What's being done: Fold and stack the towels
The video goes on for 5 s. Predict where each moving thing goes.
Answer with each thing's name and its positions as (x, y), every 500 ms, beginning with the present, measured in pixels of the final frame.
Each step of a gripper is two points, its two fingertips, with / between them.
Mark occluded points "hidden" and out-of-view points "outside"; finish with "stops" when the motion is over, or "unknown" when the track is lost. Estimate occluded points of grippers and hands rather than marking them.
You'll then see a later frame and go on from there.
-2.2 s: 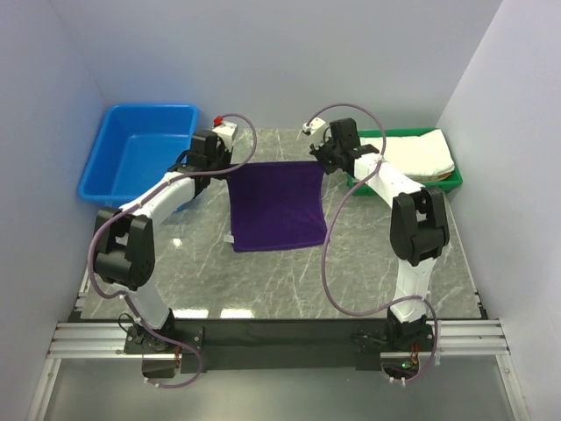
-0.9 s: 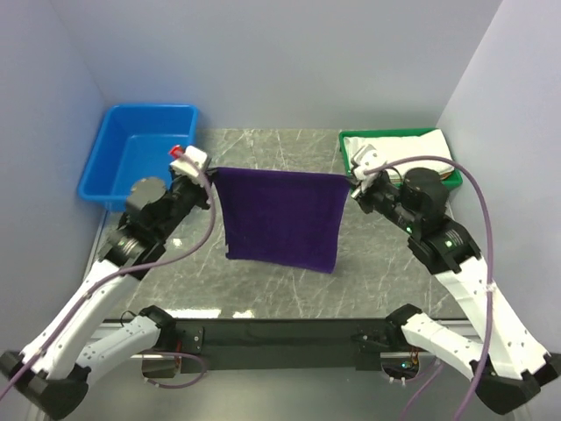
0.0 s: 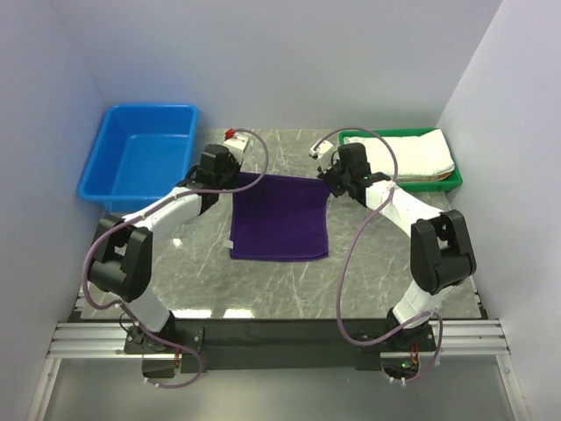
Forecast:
purple towel: (280, 218) (280, 226) (279, 231) (279, 235) (279, 238) (280, 238) (281, 238) (280, 239) (276, 239) stops
robot's left gripper: (233, 174)/(233, 174) (230, 190)/(230, 190) (224, 211)/(224, 211) (227, 230)/(227, 230) (226, 242)/(226, 242) (210, 242)/(232, 239) (244, 234)/(251, 233) (239, 257)/(239, 257) (230, 254)/(231, 253) (223, 254)/(225, 253) (255, 236)/(282, 239)
robot's right gripper: (329, 183)/(329, 183) (328, 200)/(328, 200) (328, 216)/(328, 216) (330, 236)/(330, 236) (328, 243)/(328, 243) (323, 253)/(334, 241) (311, 239)/(320, 237) (327, 253)/(335, 255) (321, 231)/(328, 233) (311, 228)/(317, 230) (337, 210)/(358, 215)

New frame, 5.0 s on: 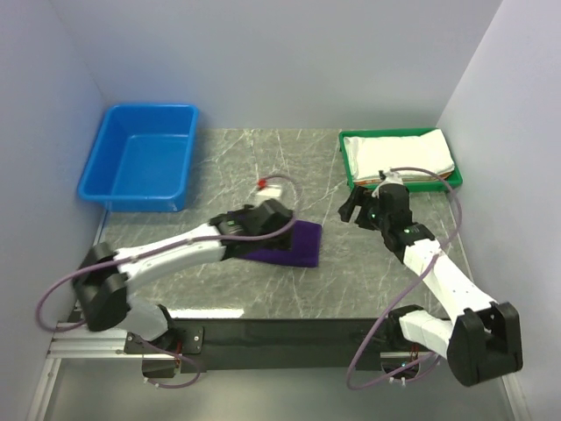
purple towel: (273, 239) (272, 239) (272, 239) (273, 239) (273, 239) (273, 239) (278, 232) (304, 199) (342, 160) (357, 157) (364, 155)
robot's left gripper: (261, 235)/(288, 239) (309, 248)/(325, 258) (310, 253)/(322, 260) (314, 254)/(314, 254) (314, 249)/(315, 249) (315, 250)/(315, 250) (305, 245)/(327, 255) (243, 221)/(273, 224) (198, 207)/(229, 205) (199, 217)/(228, 216) (200, 219)/(229, 219)
robot's right gripper: (340, 210)/(363, 216) (356, 226)/(378, 235) (354, 228)/(374, 238) (336, 234)/(352, 245) (314, 232)/(324, 247) (301, 230)/(307, 242) (306, 227)/(306, 227) (325, 174)/(325, 174) (361, 141)/(361, 141) (385, 138)/(385, 138) (393, 134)/(393, 134)

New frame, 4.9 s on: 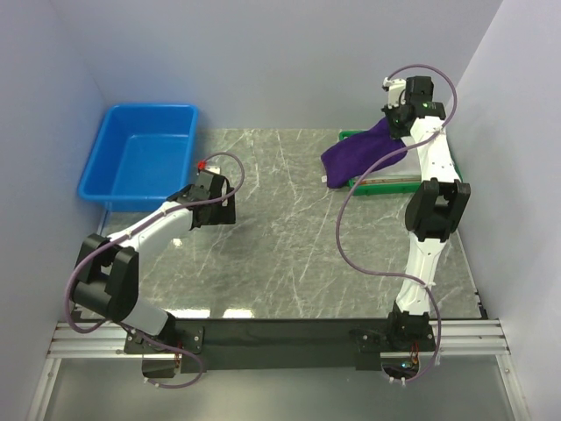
purple towel: (363, 155) (371, 153) (376, 152) (383, 153) (388, 154) stops
robot's left gripper: (200, 219)/(229, 218) (201, 220)/(230, 220) (201, 221)/(230, 220) (201, 221)/(230, 220) (201, 222)/(230, 222) (201, 222)/(230, 222) (200, 216)/(229, 216) (198, 211)/(228, 210) (198, 211)/(228, 210) (191, 202)/(222, 199) (146, 204)/(179, 193)
robot's right gripper: (391, 135)/(391, 135) (402, 134)/(402, 134) (408, 136)/(408, 136) (414, 136)/(414, 136) (417, 139)/(417, 139) (411, 149)/(426, 146) (384, 124)/(388, 125) (345, 147)/(346, 148) (344, 144)/(346, 147) (358, 130)/(367, 136) (414, 169)/(436, 179)

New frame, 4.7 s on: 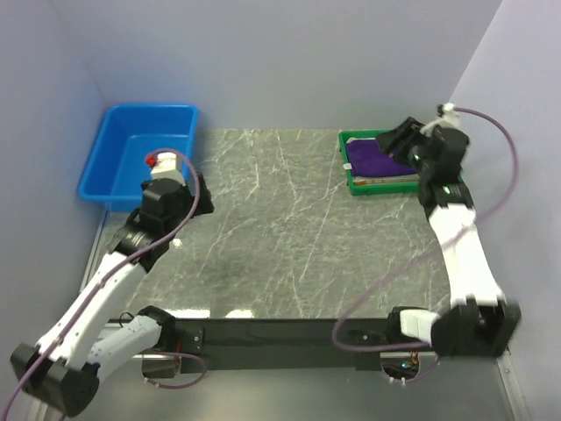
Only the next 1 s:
robot's left gripper: (177, 197)/(209, 192) (132, 215)/(163, 200) (120, 227)/(150, 209)
robot's right gripper: (378, 135)/(393, 142) (422, 196)/(446, 207) (412, 218)/(440, 228)

